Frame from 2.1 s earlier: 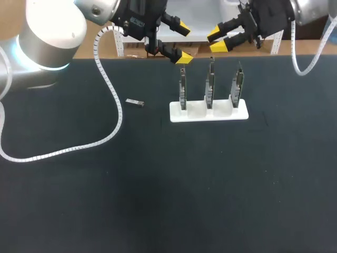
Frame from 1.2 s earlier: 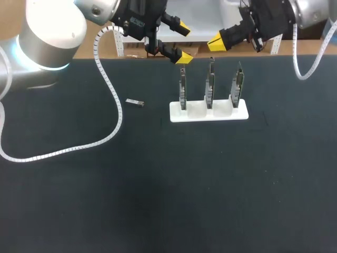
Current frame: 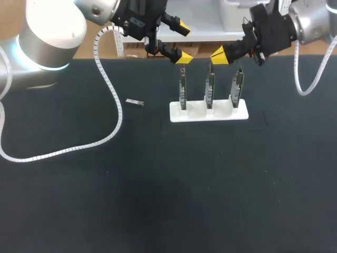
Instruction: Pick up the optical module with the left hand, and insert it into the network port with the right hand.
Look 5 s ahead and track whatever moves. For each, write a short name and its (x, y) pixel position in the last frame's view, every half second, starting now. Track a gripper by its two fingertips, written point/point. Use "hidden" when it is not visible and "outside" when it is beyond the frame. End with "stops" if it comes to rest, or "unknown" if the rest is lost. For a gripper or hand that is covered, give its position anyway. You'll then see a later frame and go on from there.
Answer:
silver optical module: (212, 65) (212, 65) (212, 65) (212, 65) (212, 65) (212, 65) (212, 66) (212, 68) (212, 69) (211, 71) (211, 73)
robot's right gripper: (212, 59)/(212, 59) (211, 50)/(211, 50) (211, 55)/(211, 55) (211, 55)/(211, 55) (211, 52)/(211, 52) (210, 57)/(210, 57) (211, 56)/(211, 56) (211, 56)/(211, 56) (213, 60)/(213, 60) (212, 59)/(212, 58) (212, 65)/(212, 64)

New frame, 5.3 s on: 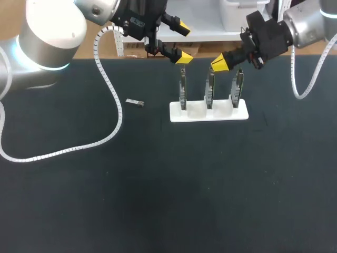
robot's left gripper: (188, 34)/(190, 58) (188, 34)/(190, 58) (188, 34)/(190, 58) (188, 34)/(190, 58) (188, 34)/(190, 58) (188, 34)/(190, 58) (188, 34)/(190, 58) (188, 34)/(190, 58) (188, 34)/(190, 58) (181, 16)/(180, 44) (142, 50)/(137, 74)
robot's right gripper: (213, 67)/(213, 67) (213, 68)/(213, 68) (218, 49)/(216, 43) (242, 60)/(234, 40) (267, 64)/(256, 42) (272, 62)/(259, 42) (266, 64)/(255, 46) (270, 65)/(260, 46) (273, 67)/(263, 48) stops

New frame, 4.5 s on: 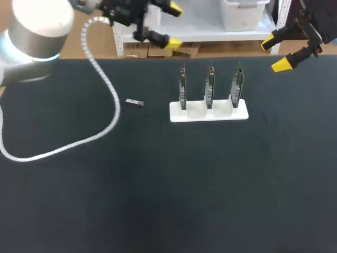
robot's left gripper: (181, 16)/(180, 44) (142, 50)/(137, 74) (145, 52)/(138, 74) (144, 51)/(135, 75) (138, 69)/(129, 90) (135, 86)/(126, 105) (136, 85)/(127, 103) (132, 86)/(123, 103) (136, 92)/(126, 110) (134, 92)/(125, 110) (133, 91)/(125, 108)

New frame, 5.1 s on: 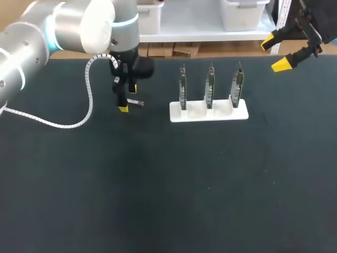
silver optical module: (135, 103) (135, 103) (136, 102) (137, 87) (136, 74) (135, 70) (135, 70) (144, 51) (170, 33) (183, 29) (183, 30)
robot's left gripper: (133, 93)/(125, 110) (132, 92)/(125, 109) (129, 100)/(127, 105) (131, 91)/(130, 93) (133, 76)/(132, 79) (133, 74)/(131, 76) (133, 74)/(131, 77) (141, 55)/(139, 58) (171, 34)/(169, 38) (180, 31)/(178, 35) (180, 32)/(178, 36)

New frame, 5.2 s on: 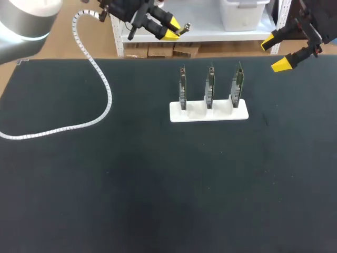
silver optical module: (183, 31) (198, 25) (214, 36) (230, 47) (239, 45) (245, 43) (248, 47) (249, 48) (249, 46) stops
robot's left gripper: (180, 32)/(178, 37) (193, 30)/(192, 35) (213, 50)/(213, 54) (227, 55)/(228, 58) (239, 51)/(240, 55) (243, 50)/(244, 53) (245, 56)/(246, 59) (248, 56)/(248, 59) stops

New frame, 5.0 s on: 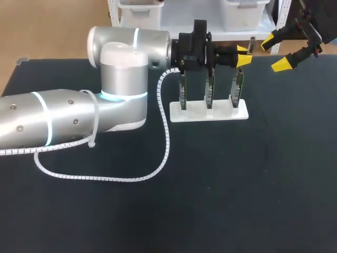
robot's left gripper: (250, 55)/(250, 58) (250, 55)/(250, 58) (250, 55)/(250, 58) (250, 55)/(250, 58) (250, 55)/(250, 58) (250, 55)/(250, 58) (250, 55)/(250, 58) (250, 55)/(250, 58) (250, 55)/(250, 58) (249, 53)/(250, 60) (249, 45)/(251, 68)
robot's right gripper: (272, 67)/(263, 48) (268, 49)/(258, 29) (259, 48)/(251, 28) (253, 52)/(248, 31) (256, 53)/(249, 31) (252, 50)/(243, 29) (250, 48)/(243, 28) (250, 54)/(244, 34) (250, 50)/(245, 36) (248, 44)/(247, 41) (248, 44)/(247, 41)

